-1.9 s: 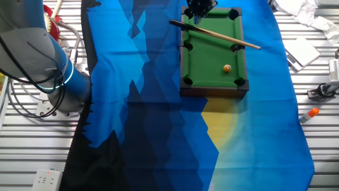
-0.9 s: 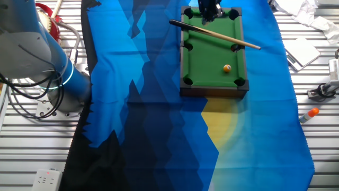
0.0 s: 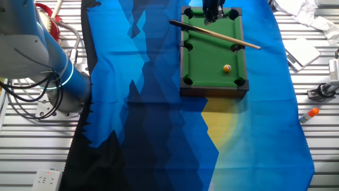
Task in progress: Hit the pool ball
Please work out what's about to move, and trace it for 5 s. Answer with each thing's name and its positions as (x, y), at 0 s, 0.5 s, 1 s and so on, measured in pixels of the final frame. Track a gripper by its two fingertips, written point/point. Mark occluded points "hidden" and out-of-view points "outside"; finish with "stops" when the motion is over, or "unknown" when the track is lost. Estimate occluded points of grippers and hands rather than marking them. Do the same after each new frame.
wooden pool cue with black handle: (215, 34) (215, 34) (215, 34) (215, 34) (215, 34) (215, 34) (215, 34) (216, 31) (218, 27) (220, 22) (220, 22)
gripper: (207, 27)/(207, 27) (207, 27)/(207, 27) (207, 27)/(207, 27) (207, 27)/(207, 27) (206, 27)/(206, 27) (198, 29)/(198, 29) (191, 33)/(191, 33) (187, 34)/(187, 34) (196, 32)/(196, 32) (202, 29)/(202, 29) (204, 24)/(204, 24)

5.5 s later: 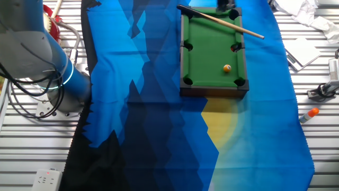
wooden pool cue with black handle: (220, 22) (220, 22) (220, 22) (220, 22) (220, 22) (218, 24) (217, 25) (210, 25) (199, 26) (188, 26) (184, 26)
gripper: (217, 17)/(217, 17) (227, 19)/(229, 24) (230, 20)/(232, 28) (225, 24)/(227, 32) (217, 26)/(219, 33) (215, 30)/(215, 33) (214, 31)/(214, 33) (207, 32)/(206, 34) (199, 32)/(198, 35) (186, 33)/(185, 35) (183, 32)/(182, 34)

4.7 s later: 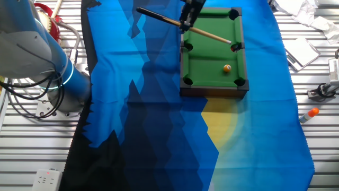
wooden pool cue with black handle: (184, 26) (184, 26) (184, 26) (188, 29) (192, 33) (192, 37) (177, 38) (173, 38) (172, 40) (171, 45) (174, 46)
gripper: (182, 32)/(182, 35) (183, 32)/(182, 34) (182, 32)/(182, 34) (184, 32)/(183, 35) (194, 37)/(193, 40) (195, 38)/(194, 41) (198, 35)/(198, 46) (200, 36)/(199, 51) (196, 40)/(196, 47) (197, 44)/(197, 46) (204, 51)/(204, 54)

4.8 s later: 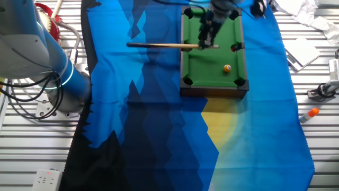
wooden pool cue with black handle: (173, 46) (176, 47) (178, 48) (181, 48) (180, 52) (181, 54) (181, 53) (181, 51) (180, 51) (175, 57) (170, 60)
gripper: (201, 49)/(201, 51) (208, 55)/(207, 57) (211, 54)/(210, 56) (211, 54)/(211, 56) (211, 54)/(211, 56) (210, 54)/(211, 56) (210, 54)/(211, 56) (211, 54)/(211, 56) (210, 55)/(210, 57) (206, 63)/(206, 65) (198, 64)/(198, 67)

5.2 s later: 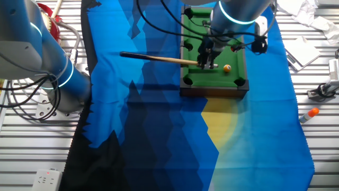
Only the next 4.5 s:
wooden pool cue with black handle: (168, 60) (181, 63) (184, 60) (186, 58) (188, 51) (204, 38) (205, 47) (205, 56) (205, 61) (204, 63)
orange and white pool ball: (227, 68) (234, 68) stops
gripper: (200, 66)/(200, 68) (216, 67)/(216, 69) (218, 66)/(218, 68) (218, 63)/(218, 66) (224, 54)/(224, 56) (236, 47)/(236, 50) (235, 49)/(235, 52) (235, 47)/(235, 54) (236, 44)/(236, 57) (235, 44)/(235, 57)

